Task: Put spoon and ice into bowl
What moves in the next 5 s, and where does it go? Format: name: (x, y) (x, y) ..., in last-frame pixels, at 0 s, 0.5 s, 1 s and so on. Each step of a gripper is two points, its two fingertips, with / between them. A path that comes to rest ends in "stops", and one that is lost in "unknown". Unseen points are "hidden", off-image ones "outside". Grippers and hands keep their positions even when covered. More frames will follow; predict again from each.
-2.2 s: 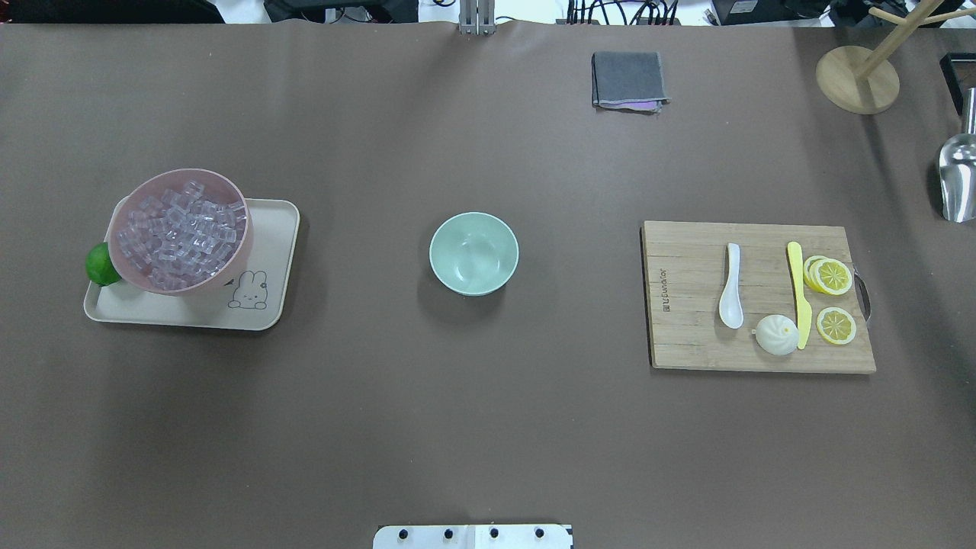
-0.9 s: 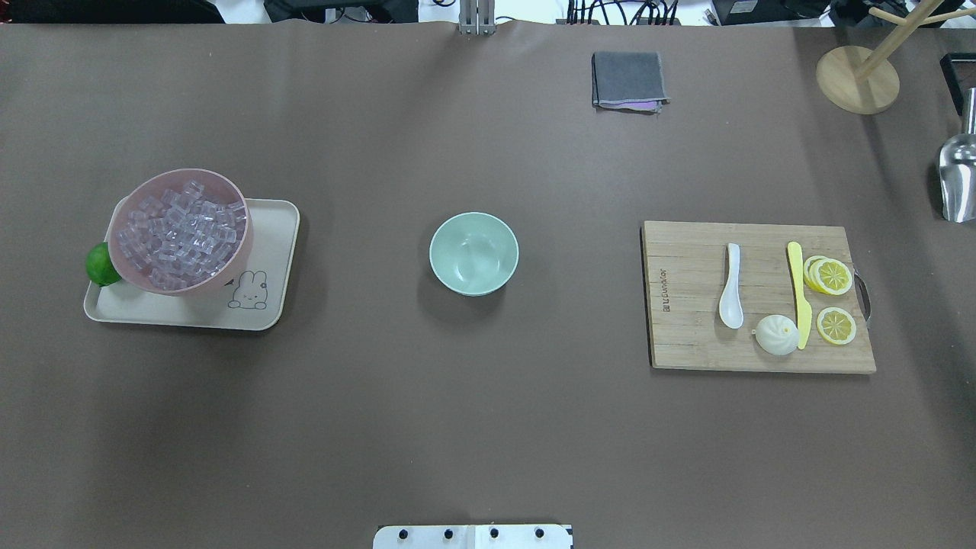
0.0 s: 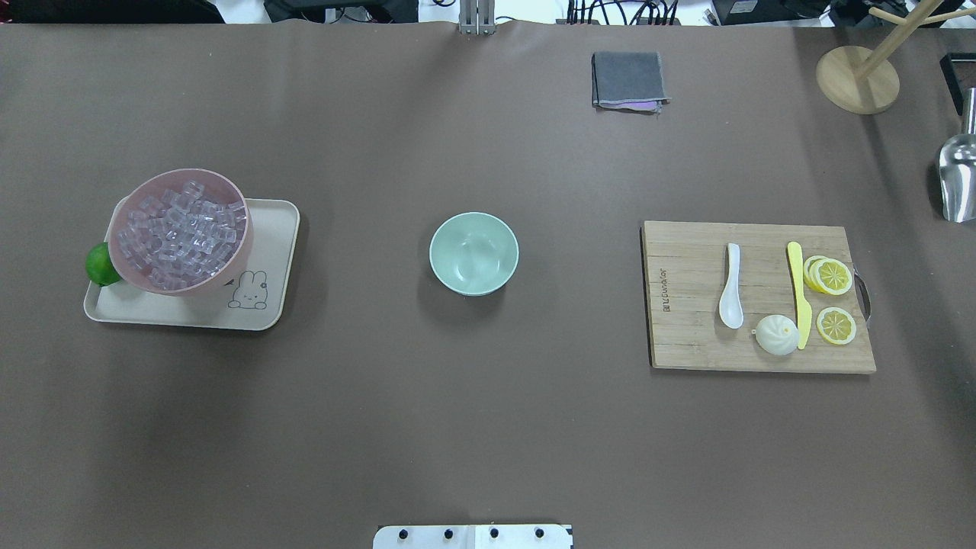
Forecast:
robot's left gripper: outside outside outside outside/(66, 167) (77, 184)/(142, 178) (107, 189)/(172, 182) (110, 189)/(174, 182) (111, 189)/(175, 182) (112, 191)/(176, 183) (113, 191)/(177, 183) (120, 194)/(183, 187)
robot's right gripper: outside outside outside (974, 179)/outside (890, 181)/(942, 175) (792, 196)/(843, 197) (732, 230)/(779, 236) (717, 260)/(761, 262) (716, 273)/(750, 275) (725, 276)/(735, 277) (717, 271)/(727, 272)

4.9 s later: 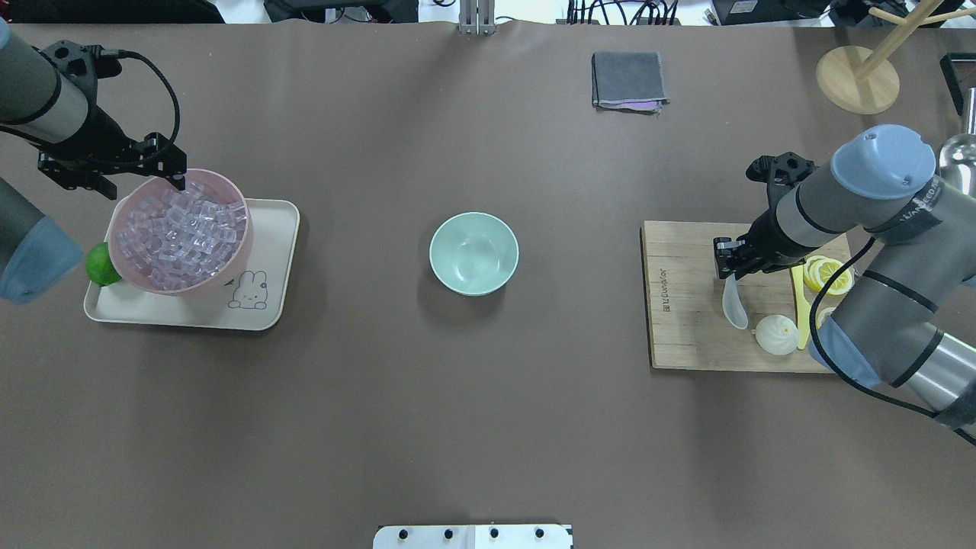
white ceramic spoon: (734, 294) (686, 265) (585, 243) (557, 248) (544, 249) (539, 245) (520, 237) (495, 229) (486, 239) (481, 253) (483, 251)
clear ice cube: (188, 220) (188, 220) (188, 220) (188, 220) (188, 219) (192, 214) (232, 189) (313, 207) (359, 226) (410, 242) (449, 253)
robot's left gripper: (117, 193)/(180, 185) (134, 203)/(196, 199) (147, 214)/(202, 213) (159, 219)/(196, 218) (170, 221)/(185, 220) (179, 214)/(194, 214) (226, 189)/(241, 189) (306, 207)/(321, 206) (369, 234)/(383, 232) (414, 244)/(428, 242) (446, 254)/(473, 249)
robot's right gripper: (720, 274)/(730, 274) (667, 238)/(676, 240) (585, 219)/(595, 222) (550, 222)/(559, 226) (547, 222)/(557, 226) (545, 217)/(554, 222) (531, 212)/(540, 218) (513, 203)/(520, 211) (502, 200)/(521, 218) (521, 194)/(569, 230) (600, 190)/(652, 220)

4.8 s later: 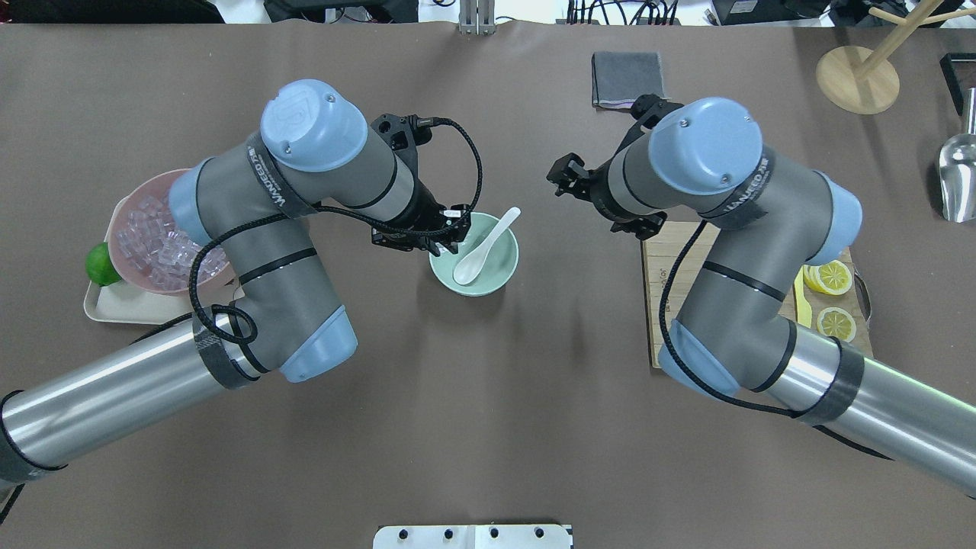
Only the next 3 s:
clear ice cube: (445, 249) (453, 258) (460, 268) (467, 276) stops
robot's left gripper: (438, 249)/(453, 247) (436, 248)/(484, 239) (325, 205)/(379, 199) (141, 167)/(196, 175) outside outside outside
robot's right gripper: (562, 192)/(613, 224) (640, 193)/(695, 221) (721, 189)/(779, 208) (824, 175)/(885, 181) (934, 164)/outside outside outside

